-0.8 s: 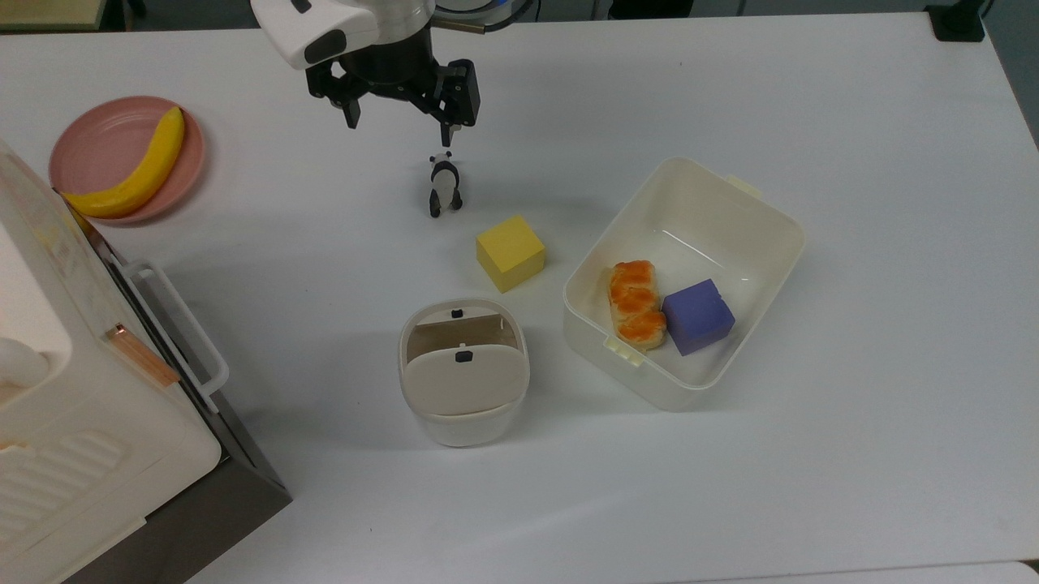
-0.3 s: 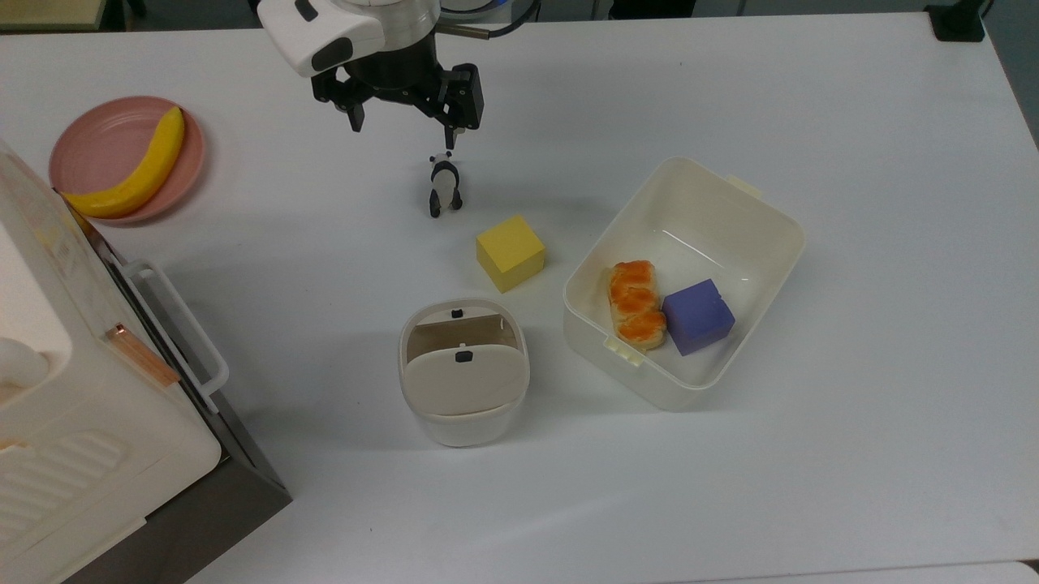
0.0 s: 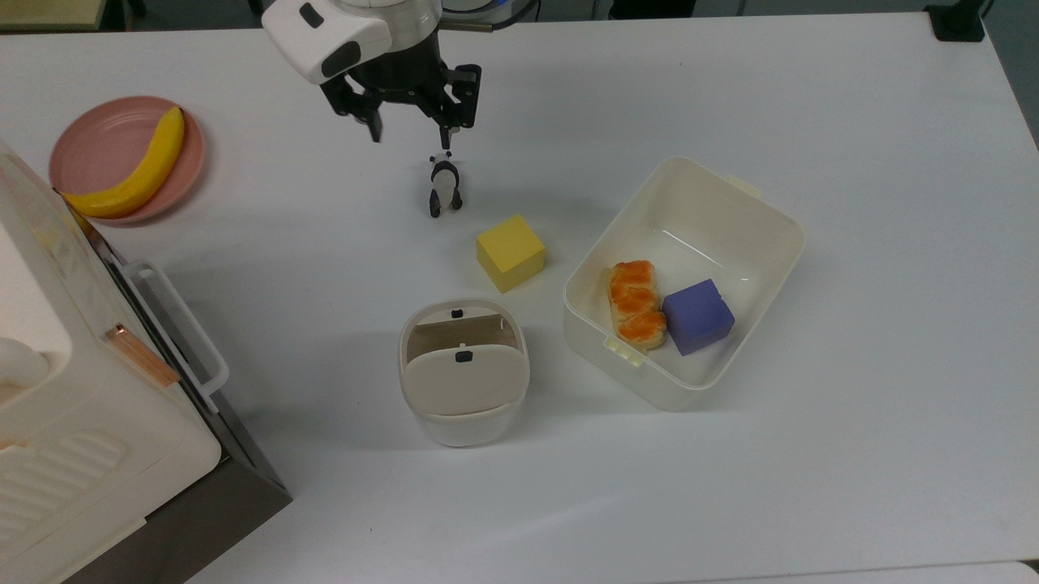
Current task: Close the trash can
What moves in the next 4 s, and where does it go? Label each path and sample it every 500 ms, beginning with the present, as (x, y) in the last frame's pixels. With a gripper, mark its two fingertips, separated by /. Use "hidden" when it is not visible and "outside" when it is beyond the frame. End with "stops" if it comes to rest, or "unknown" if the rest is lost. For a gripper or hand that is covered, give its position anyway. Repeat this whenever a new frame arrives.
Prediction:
white trash can lid: (464, 380) (464, 380) (464, 380) (464, 380) (463, 368) (464, 357) stops
gripper: (379, 136)/(446, 143) (416, 184)/(417, 184) (443, 299)/(444, 299) (428, 357)/(429, 357) (460, 369)/(461, 369) (476, 354)/(477, 354) (477, 350)/(478, 350) (431, 237)/(469, 239) (380, 149)/(467, 158)

